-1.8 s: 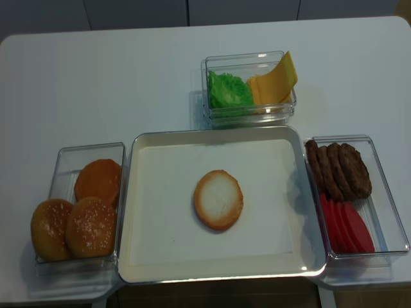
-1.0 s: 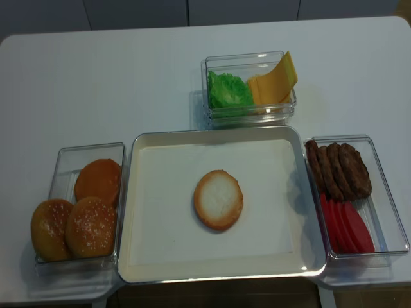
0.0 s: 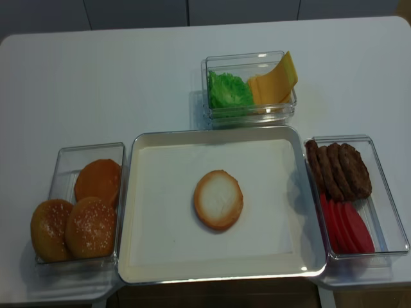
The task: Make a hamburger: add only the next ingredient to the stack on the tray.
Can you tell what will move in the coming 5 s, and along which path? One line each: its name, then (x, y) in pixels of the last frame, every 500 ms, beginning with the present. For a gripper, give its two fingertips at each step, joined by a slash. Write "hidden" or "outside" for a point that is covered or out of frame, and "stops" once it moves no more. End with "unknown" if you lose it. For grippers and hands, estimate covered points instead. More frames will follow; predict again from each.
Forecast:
red tomato slice: (330, 223) (330, 223) (330, 223) (330, 223) (330, 223) (330, 223) (331, 223) (330, 219) (328, 178) (287, 172) (245, 181)
black robot gripper: outside outside (389, 185)/(408, 180) (328, 213)/(351, 205) (324, 215)/(344, 208) (323, 215)/(341, 209) (326, 214)/(335, 211) (330, 208)/(337, 206) (331, 164)/(342, 165) (288, 162)/(297, 162) (241, 178)/(248, 175)

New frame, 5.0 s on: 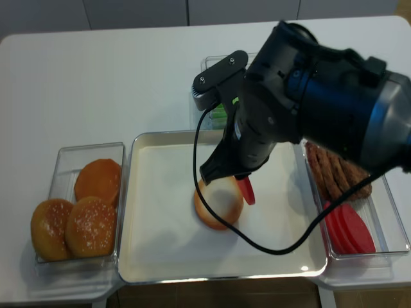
red tomato slice: (244, 182) (241, 180) (238, 179) (235, 181) (230, 186) (224, 199) stops
black robot gripper: (239, 179)/(246, 176) (235, 179)/(242, 175) (231, 180)/(239, 175) (226, 184)/(238, 176) (219, 192)/(243, 174) (227, 190)/(264, 166) (291, 140)/(339, 123) (362, 173)/(387, 162) (403, 205)/(410, 196) outside outside

